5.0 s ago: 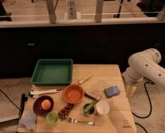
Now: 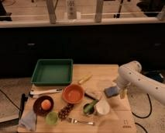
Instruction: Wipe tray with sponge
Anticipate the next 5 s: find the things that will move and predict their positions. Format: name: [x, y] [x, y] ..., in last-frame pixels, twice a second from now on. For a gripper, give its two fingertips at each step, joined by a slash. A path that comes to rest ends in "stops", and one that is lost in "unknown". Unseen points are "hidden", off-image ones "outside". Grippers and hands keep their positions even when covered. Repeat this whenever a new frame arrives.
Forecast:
blue sponge: [112, 92] [111, 91] [110, 90] [109, 89] [109, 88] [108, 87] [107, 86] [106, 86] [105, 85] [105, 84] [104, 83]
robot's right gripper: [122, 99]/[114, 84] [121, 100]/[113, 85] [120, 100]/[112, 86] [119, 100]/[112, 86] [119, 100]/[111, 86] [117, 98]/[112, 88] [115, 93]/[115, 91] [114, 88]/[114, 87] [112, 85]/[111, 83] [110, 86]/[107, 80] [108, 86]/[104, 78]

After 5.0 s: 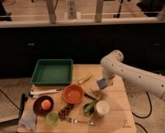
blue sponge: [104, 83] [104, 83] [103, 82] [103, 82] [103, 81] [103, 81] [102, 80] [102, 80] [102, 80] stops
robot's right gripper: [108, 86]/[104, 78] [105, 84]/[102, 77] [104, 83]/[101, 77] [104, 81]/[102, 78] [104, 84]/[100, 76] [104, 82]/[102, 78] [103, 80]/[103, 79] [103, 79]/[103, 78] stops

